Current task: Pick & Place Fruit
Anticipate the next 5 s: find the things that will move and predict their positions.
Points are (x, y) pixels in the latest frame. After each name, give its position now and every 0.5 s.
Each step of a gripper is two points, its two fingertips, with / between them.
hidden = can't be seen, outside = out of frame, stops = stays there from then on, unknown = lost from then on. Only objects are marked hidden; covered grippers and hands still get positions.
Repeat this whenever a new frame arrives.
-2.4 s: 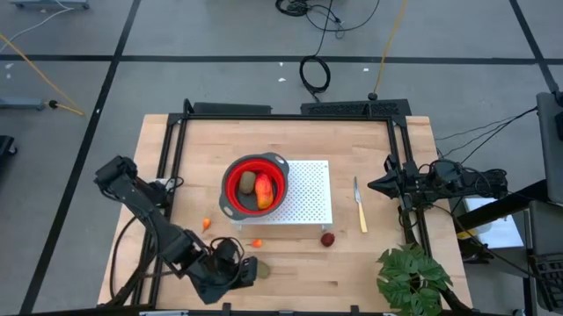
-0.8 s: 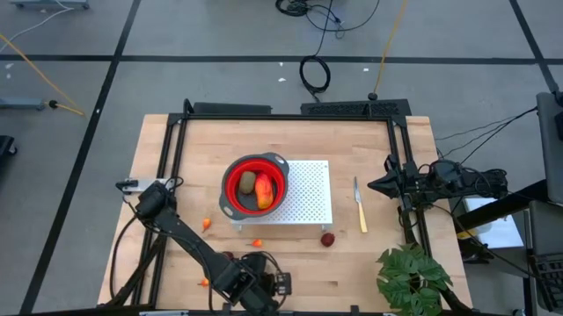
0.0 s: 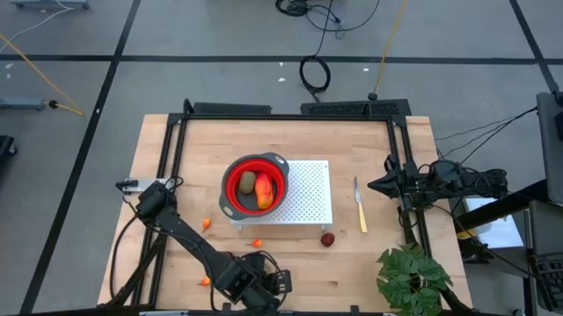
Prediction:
brown kiwi: hidden hidden hidden hidden hidden hidden hidden (270, 278) (293, 268) (313, 261) (314, 281)
robot's left gripper: (268, 287)/(278, 286) (254, 283)/(276, 276) (250, 275)/(272, 266) (245, 272)/(267, 262) (246, 268)/(268, 259) (247, 271)/(268, 262) (253, 267)/(265, 262) (261, 278)/(275, 274) (300, 257)/(310, 264) (318, 248)/(326, 266) (322, 260)/(326, 288)

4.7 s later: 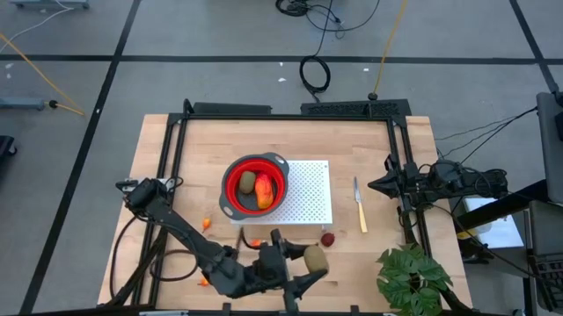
brown kiwi: (316, 261) (313, 294) (308, 283) (300, 217) (298, 207) (281, 189) (265, 170) (266, 169) (271, 172) (276, 175) (281, 170)
robot's left gripper: (320, 248)/(327, 269) (321, 285)/(320, 314) (316, 280)/(315, 311) (304, 204)/(305, 218) (301, 196)/(305, 204) (277, 190)/(291, 194) (259, 158)/(276, 164) (250, 145)/(269, 152) (254, 154)/(271, 161) (276, 160)/(290, 173) (286, 155)/(297, 162)

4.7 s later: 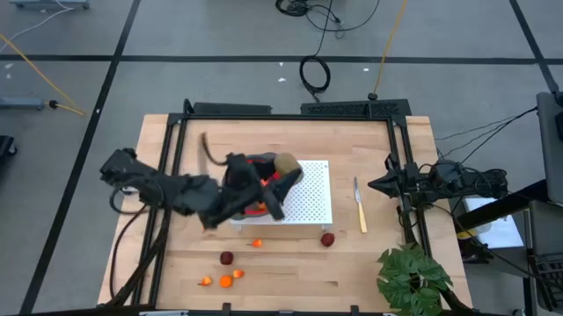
brown kiwi: (288, 169) (274, 172) hidden hidden hidden hidden hidden (248, 199) stops
robot's left gripper: (289, 154)/(300, 166) (278, 167)/(290, 172) (246, 183)/(260, 186) (246, 184)/(259, 192) (238, 185)/(252, 192) (237, 185)/(251, 191) (239, 187)/(253, 193) (239, 186)/(255, 193) (236, 181)/(256, 193) (221, 174)/(240, 189) (215, 176)/(234, 191)

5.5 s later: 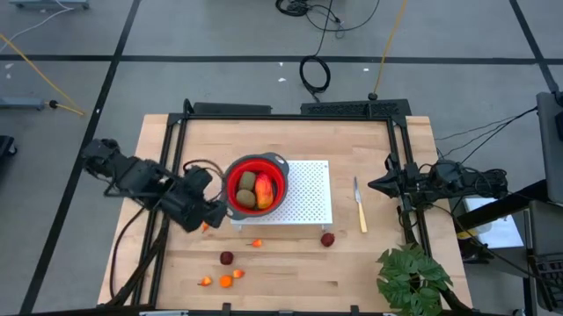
robot's left gripper: (207, 201)/(227, 212) (196, 224)/(217, 234) (184, 225)/(205, 234) (185, 220)/(204, 232) (190, 214)/(206, 227) (198, 219)/(211, 233) (199, 216)/(212, 230) (202, 215)/(211, 225) (203, 217)/(208, 223) (202, 225)/(205, 228) (203, 247)/(207, 250)

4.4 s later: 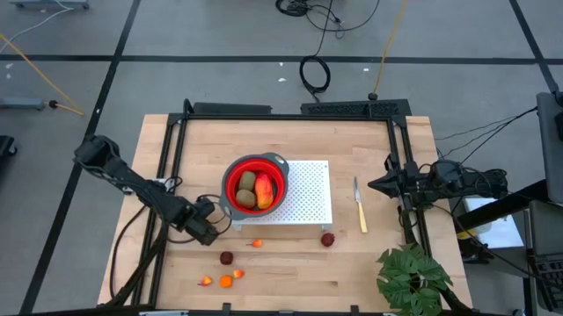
orange-yellow cherry: hidden hidden (200, 259) (219, 240) (220, 202) (221, 190) (231, 198) (252, 193) (266, 183) hidden hidden
robot's left gripper: (201, 223)/(205, 227) (204, 242)/(207, 245) (200, 256)/(204, 259) (230, 242)/(229, 245) (224, 192)/(222, 193) (226, 186)/(224, 186) (233, 191)/(233, 197) (261, 190)/(262, 195) (268, 177)/(271, 182) (258, 166)/(261, 171) (259, 163)/(262, 169)

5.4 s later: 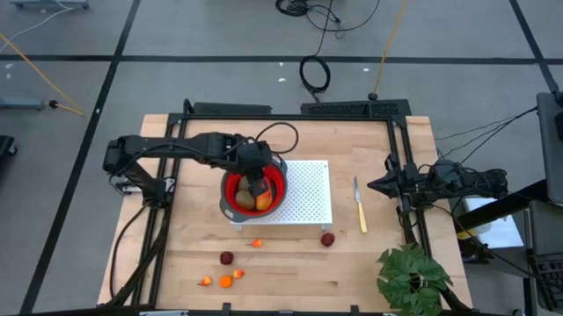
robot's left gripper: (260, 166)/(263, 172) (260, 165)/(263, 173) (257, 160)/(264, 171) (248, 203)/(256, 213) (243, 231)/(254, 240) (248, 230)/(258, 242) (232, 207)/(240, 221) (216, 194)/(223, 206) (207, 185)/(211, 198) (201, 179)/(203, 191) (199, 178)/(201, 191)
robot's right gripper: (370, 185)/(370, 185) (370, 185)/(370, 185) (370, 185)/(370, 185) (370, 185)/(370, 185) (370, 185)/(370, 185) (370, 185)/(370, 185) (364, 192)/(364, 192) (355, 208)/(355, 208) (346, 230)/(346, 230) (338, 248)/(338, 248) (333, 255)/(333, 255)

